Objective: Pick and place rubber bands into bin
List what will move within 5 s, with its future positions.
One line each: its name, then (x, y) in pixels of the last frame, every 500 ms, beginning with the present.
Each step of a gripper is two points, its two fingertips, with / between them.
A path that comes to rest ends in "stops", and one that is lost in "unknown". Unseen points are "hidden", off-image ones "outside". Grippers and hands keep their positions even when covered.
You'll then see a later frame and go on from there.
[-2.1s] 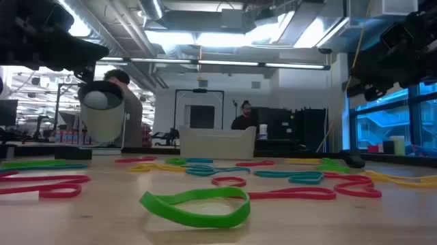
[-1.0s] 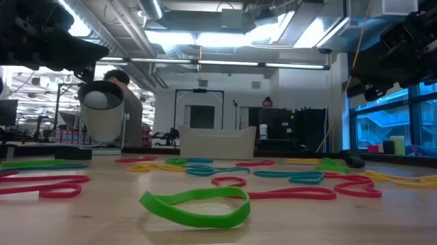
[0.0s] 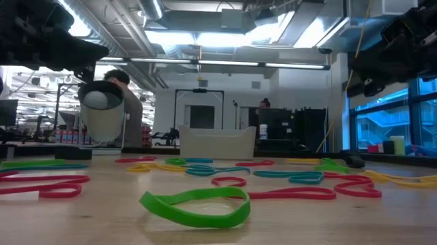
red rubber band: (255, 163) (255, 163) (255, 163) (255, 163) (255, 163) (255, 163) (258, 157) (262, 146) (266, 135) (269, 103) (242, 93)
robot's right gripper: (350, 63)/(348, 65) (348, 47)/(347, 49) (344, 19)/(344, 19) (292, 22)/(292, 22) (258, 57)/(257, 59) (253, 132)/(249, 129) (258, 164)/(256, 161) (258, 164)/(258, 164) (265, 117)/(265, 117) (272, 67)/(272, 67) (232, 65)/(232, 65)

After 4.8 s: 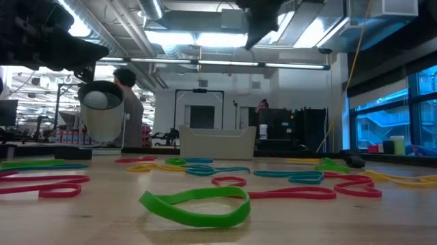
red rubber band: (253, 77) (227, 118) (220, 132) hidden hidden hidden hidden hidden hidden hidden hidden
robot's left gripper: (107, 52)/(107, 52) (107, 52)/(107, 52) (107, 52)/(107, 52) (107, 52)/(107, 52) (107, 52)/(107, 52) (107, 52)/(107, 52) (108, 40)/(108, 40) (124, 41)/(124, 41) (138, 67)/(138, 66) (87, 120)/(93, 119) (74, 147)/(80, 150)
robot's right gripper: (245, 49)/(245, 49) (223, 100)/(223, 100) (216, 130)/(217, 130) (224, 126)/(226, 126) (234, 77)/(234, 77) (288, 63)/(288, 63) (334, 86)/(334, 87) (311, 93)/(311, 93) (326, 125)/(326, 125) (327, 122)/(327, 123) (326, 121)/(326, 121)

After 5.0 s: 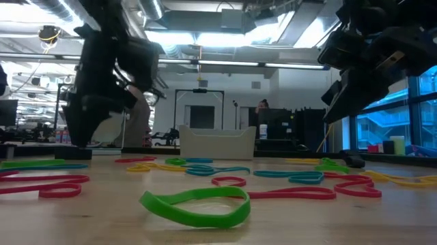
black rectangular block: (73, 154) (74, 154) (74, 153) (107, 127) (168, 102) (212, 105) (223, 133) hidden hidden hidden hidden
robot's left gripper: (74, 147)/(80, 150) (74, 163)/(77, 166) (79, 159)/(79, 159) (113, 132)/(113, 132) (175, 90)/(175, 90) (223, 109)/(223, 109) (223, 148)/(224, 148) (221, 139)/(224, 141) (207, 96)/(213, 94) (178, 86)/(178, 86) (130, 109)/(130, 109)
robot's right gripper: (326, 121)/(326, 121) (326, 120)/(325, 121) (325, 119)/(324, 120) (325, 119)/(324, 120) (323, 118)/(323, 118) (316, 111)/(316, 111) (309, 112)/(309, 112) (309, 112)/(309, 112) (309, 111)/(308, 112) (302, 102)/(302, 102) (317, 83)/(317, 83)

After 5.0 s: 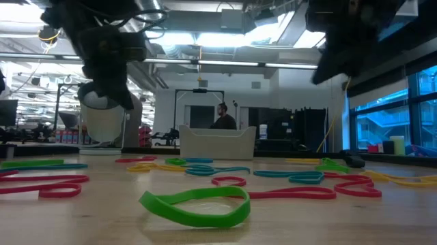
yellow rubber band: (403, 179) (403, 179) (403, 179) (404, 157) (386, 131) (304, 96) (254, 114) (214, 129) hidden hidden hidden
robot's left gripper: (130, 109)/(130, 109) (115, 96)/(115, 96) (108, 96)/(108, 96) (104, 97)/(104, 97) (104, 97)/(104, 96) (106, 96)/(106, 96) (113, 93)/(113, 93) stops
robot's right gripper: (317, 83)/(317, 83) (385, 130)/(386, 131) (378, 174)/(390, 175) (390, 189)/(391, 189) (386, 94)/(386, 94) (286, 56)/(286, 56) (218, 69)/(218, 69) (211, 133)/(211, 133) (208, 143)/(210, 144) (209, 133)/(216, 134) (210, 112)/(211, 113)

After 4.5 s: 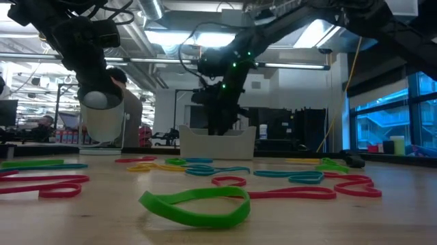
green rubber band: (33, 163) (33, 163) (33, 163) (33, 163) (33, 163) (33, 163) (33, 163) (63, 142) (140, 95) (197, 93) hidden
robot's left gripper: (116, 93)/(116, 93) (116, 93)/(116, 93) (112, 93)/(112, 93) (109, 95)/(109, 95) (85, 111)/(85, 110) (45, 147)/(49, 149) (33, 169)/(35, 172) (70, 141)/(70, 141) (149, 84)/(149, 84) (212, 82)/(212, 82) (220, 133)/(220, 133)
robot's right gripper: (209, 133)/(216, 134) (210, 112)/(211, 113) (231, 90)/(232, 90) (307, 78)/(307, 79) (357, 89)/(357, 90) (367, 93)/(367, 94) (367, 91)/(367, 91) (367, 91)/(367, 91) (366, 91)/(366, 91) (366, 90)/(365, 91) (357, 90)/(357, 91)

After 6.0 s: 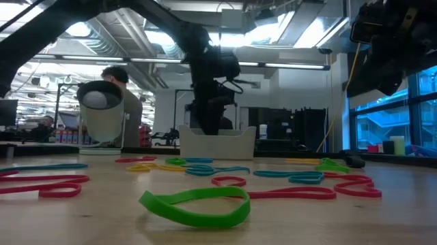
robot's left gripper: (210, 136)/(216, 136) (222, 84)/(224, 83) (190, 83)/(190, 83) (146, 91)/(146, 91) (141, 86)/(141, 86) stops
robot's right gripper: (350, 90)/(350, 91) (350, 90)/(350, 91) (352, 91)/(351, 91) (410, 99)/(410, 99) outside outside outside outside outside outside (315, 54)/(315, 54)

